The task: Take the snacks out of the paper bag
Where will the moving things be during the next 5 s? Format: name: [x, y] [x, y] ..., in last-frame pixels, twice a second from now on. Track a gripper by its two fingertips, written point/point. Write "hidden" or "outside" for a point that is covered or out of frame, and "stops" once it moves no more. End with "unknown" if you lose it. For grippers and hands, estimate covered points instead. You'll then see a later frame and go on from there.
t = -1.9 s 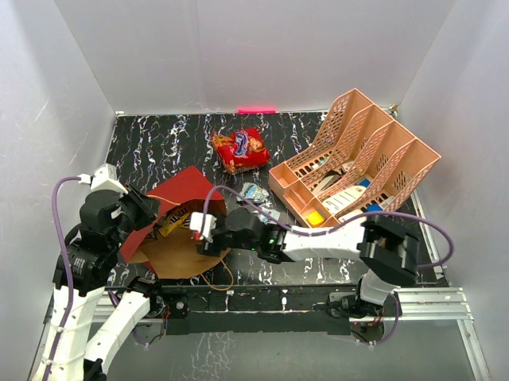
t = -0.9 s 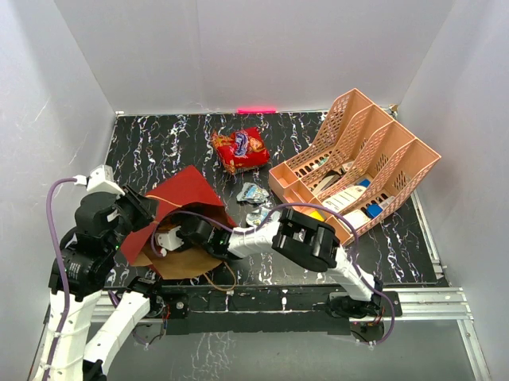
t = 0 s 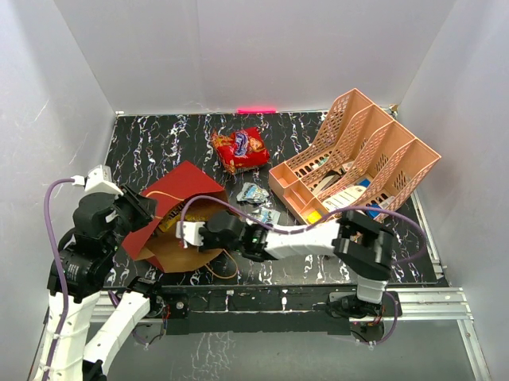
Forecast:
small yellow M&M's packet: hidden [212, 246] [249, 213] [265, 208] [250, 181] hidden hidden [248, 183] stops
robot's right gripper: [197, 232]/[198, 229] [224, 252]/[224, 248] [256, 217]/[258, 214] [269, 223]/[271, 222] [253, 184]/[255, 183] [242, 181]/[244, 179] [240, 192]/[249, 183] [262, 247]/[270, 234] [219, 276]/[220, 253] [191, 255]/[186, 230] [196, 239]/[185, 219]

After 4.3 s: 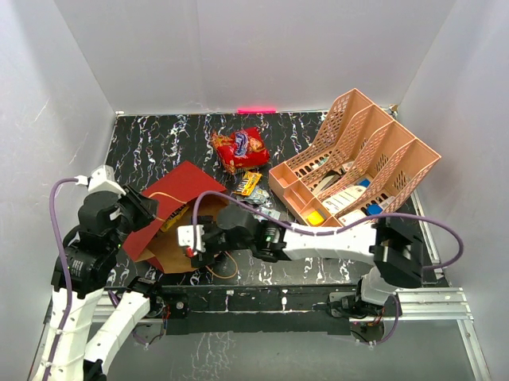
large yellow M&M's packet: [173, 218] hidden hidden hidden hidden hidden hidden hidden [198, 235] [231, 216] [259, 199]
robot's left gripper: [151, 203]/[155, 201] [151, 203]/[155, 201] [150, 205]/[154, 203] [150, 206]/[154, 204] [150, 204]/[154, 202] [157, 200]/[174, 196] [189, 200]/[205, 204] [181, 205]/[181, 205] [174, 200]/[174, 200] [173, 202]/[173, 202] [171, 203]/[171, 203]
robot's right gripper: [185, 256]/[183, 230] [197, 248]/[189, 225] [188, 232]/[177, 214] [181, 211]/[174, 197] [182, 210]/[181, 208] [193, 219]/[192, 217] [194, 221]/[194, 219] [196, 223]/[196, 220] [209, 229]/[210, 226] [252, 219]/[253, 217] [275, 213]/[277, 211]

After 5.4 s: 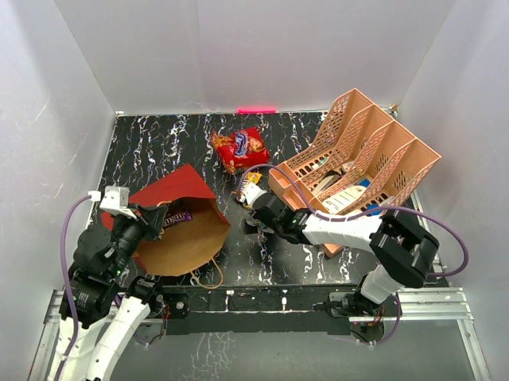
dark purple candy packet: [177, 217] [177, 215] [177, 213] hidden hidden hidden hidden [212, 247] [252, 240] [264, 235] hidden
robot's right gripper: [272, 214]/[274, 211] [258, 229]/[272, 217] [227, 254]/[231, 234] [189, 236]/[188, 221] [179, 231]/[173, 219] [171, 222]/[165, 211] [183, 222]/[182, 220] [212, 253]/[212, 251] [256, 244]/[258, 242] [268, 238]/[269, 236] [255, 198]/[255, 196]

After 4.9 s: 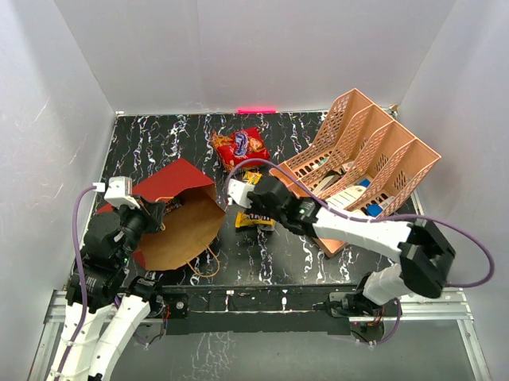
purple M&M's packet: [170, 206] [170, 206] [170, 206] [170, 206] [170, 206] hidden hidden hidden hidden hidden [178, 228]
robot's right gripper: [257, 198]/[257, 196] [254, 212]/[254, 208] [255, 221]/[258, 209] [245, 269]/[247, 254] [188, 247]/[187, 232] [169, 236]/[164, 221] [165, 217]/[160, 202] [162, 202]/[159, 193] [168, 202]/[168, 200] [183, 213]/[182, 210] [185, 228]/[185, 226]

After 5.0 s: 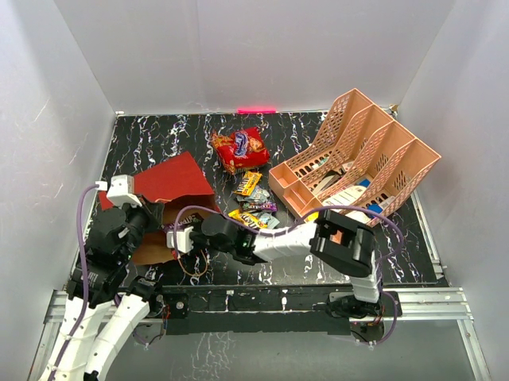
purple M&M's packet: [177, 229] [203, 225] [244, 222] hidden hidden hidden [252, 203] stops
robot's right gripper: [184, 227]/[184, 225] [208, 228]/[209, 225] [256, 220]/[258, 218] [253, 199]/[254, 197] [251, 207]/[254, 200] [242, 231]/[245, 221] [219, 254]/[221, 242] [175, 250]/[176, 237] [167, 247]/[167, 233] [167, 240]/[166, 225] [149, 234]/[147, 215]

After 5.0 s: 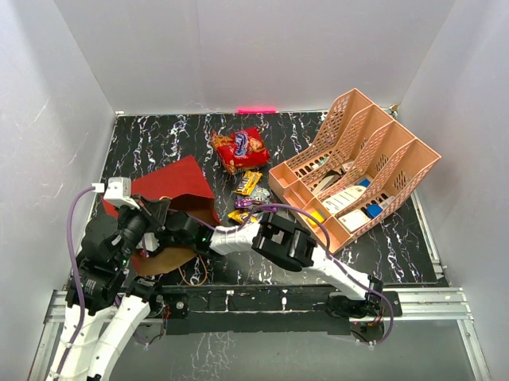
red paper bag: [163, 214] [162, 213] [164, 213] [167, 213] [164, 211] [166, 207] [172, 213] [169, 208] [165, 206] [161, 205] [159, 204]
purple M&M's packet: hidden hidden hidden hidden [176, 233] [204, 229] [237, 213] [263, 196] [258, 202] [248, 210] [250, 213]
robot's left gripper: [168, 199]/[168, 199] [175, 197]/[175, 197] [173, 201]/[173, 201] [164, 202]/[164, 202] [163, 203]/[163, 203] [169, 199]/[169, 199] [168, 174]/[168, 174] [149, 176]/[149, 176] [129, 173]/[145, 166] [110, 171]/[142, 155] [110, 169]/[144, 157]
robot's right gripper: [150, 235]/[148, 216] [142, 223]/[140, 203] [141, 213]/[141, 208] [166, 225]/[166, 222] [183, 236]/[183, 233] [212, 234]/[213, 230] [246, 218]/[248, 215] [269, 210]/[272, 208] [264, 213]/[266, 211] [255, 217]/[257, 215] [253, 213]/[276, 196]

